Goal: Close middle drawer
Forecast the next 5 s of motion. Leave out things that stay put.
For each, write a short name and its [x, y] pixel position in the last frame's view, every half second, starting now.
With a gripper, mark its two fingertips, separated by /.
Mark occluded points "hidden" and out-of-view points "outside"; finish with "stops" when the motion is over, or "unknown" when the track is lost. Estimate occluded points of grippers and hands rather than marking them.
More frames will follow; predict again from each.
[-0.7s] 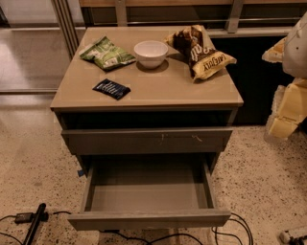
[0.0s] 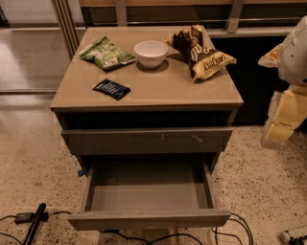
robot gripper: [259, 63]/[267, 145] [251, 96]/[257, 148] [244, 129]/[247, 152] [236, 153]/[237, 158] [225, 163]/[227, 167] [215, 173]/[217, 177] [210, 181]/[211, 185] [206, 188]/[207, 192] [201, 193]/[202, 196] [196, 196]/[197, 200] [193, 202]/[194, 205]

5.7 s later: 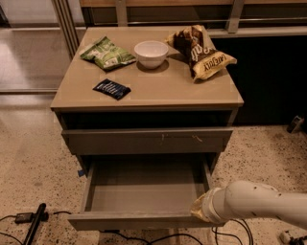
gray wooden drawer: [149, 191] [149, 191] [149, 191] [149, 191] [149, 191] [149, 191] [149, 187] [149, 180] [149, 176] [149, 174] [148, 170]
robot gripper: [191, 209]/[192, 212] [184, 218]/[185, 222] [178, 228]/[179, 231] [173, 234]/[174, 238] [173, 234]/[174, 238] [177, 228]/[172, 243] [180, 219]/[172, 243] [184, 208]/[172, 241] [178, 211]/[171, 230] [180, 205]/[178, 212] [180, 198]/[181, 201]

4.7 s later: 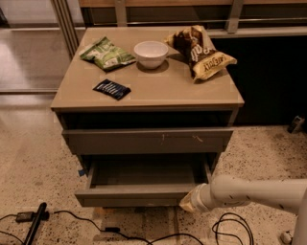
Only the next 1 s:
gray wooden drawer: [149, 173] [148, 169] [149, 167]

